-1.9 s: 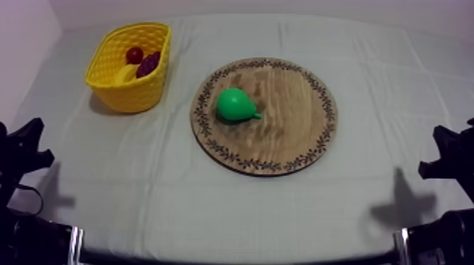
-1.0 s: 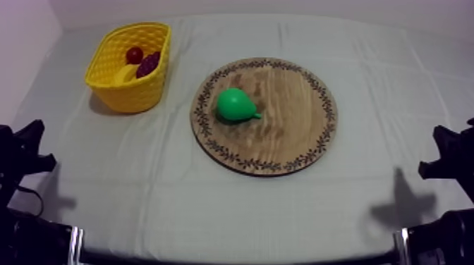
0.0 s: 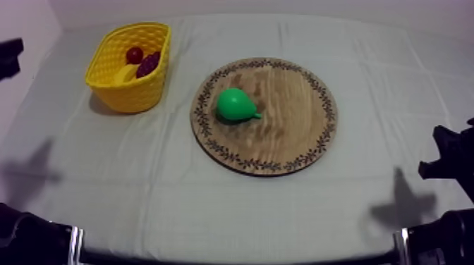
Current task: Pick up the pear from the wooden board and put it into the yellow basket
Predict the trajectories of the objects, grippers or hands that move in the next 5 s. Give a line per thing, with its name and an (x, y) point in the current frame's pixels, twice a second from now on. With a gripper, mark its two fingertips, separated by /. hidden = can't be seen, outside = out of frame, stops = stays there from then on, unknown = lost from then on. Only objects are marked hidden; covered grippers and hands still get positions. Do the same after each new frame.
robot's left gripper: (23, 49)/(23, 49) outside outside outside (195, 1)/(199, 4) outside/(206, 27) (166, 15)/(203, 51) (185, 55)/(214, 94) (208, 75)/(232, 113) (219, 86)/(243, 123) (225, 94)/(247, 130)

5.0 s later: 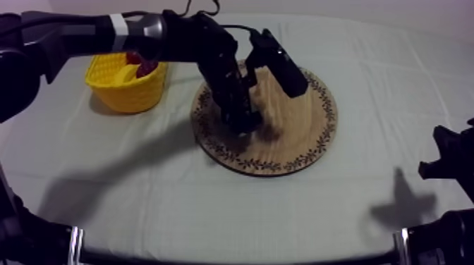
green toy pear: (237, 105) (238, 107) (215, 88) (193, 69) (147, 19) (124, 23) (124, 42) (126, 52) (128, 58) stops
robot's left gripper: (225, 94)/(247, 130) (223, 99)/(241, 128) (221, 91)/(237, 116) (182, 68)/(201, 92) (123, 21)/(148, 38) (107, 25)/(133, 35) (116, 50)/(139, 59) (110, 46)/(139, 53) (99, 39)/(138, 42) (73, 12)/(86, 11) (23, 11)/(23, 11)

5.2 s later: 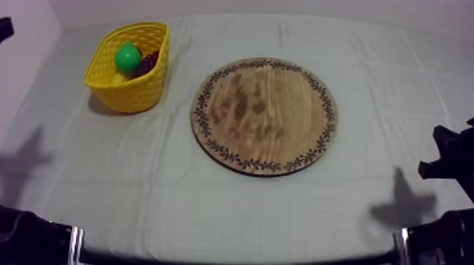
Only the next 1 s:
robot's left gripper: (11, 29)/(11, 29) (15, 89)/(15, 89) (33, 114)/(33, 114)

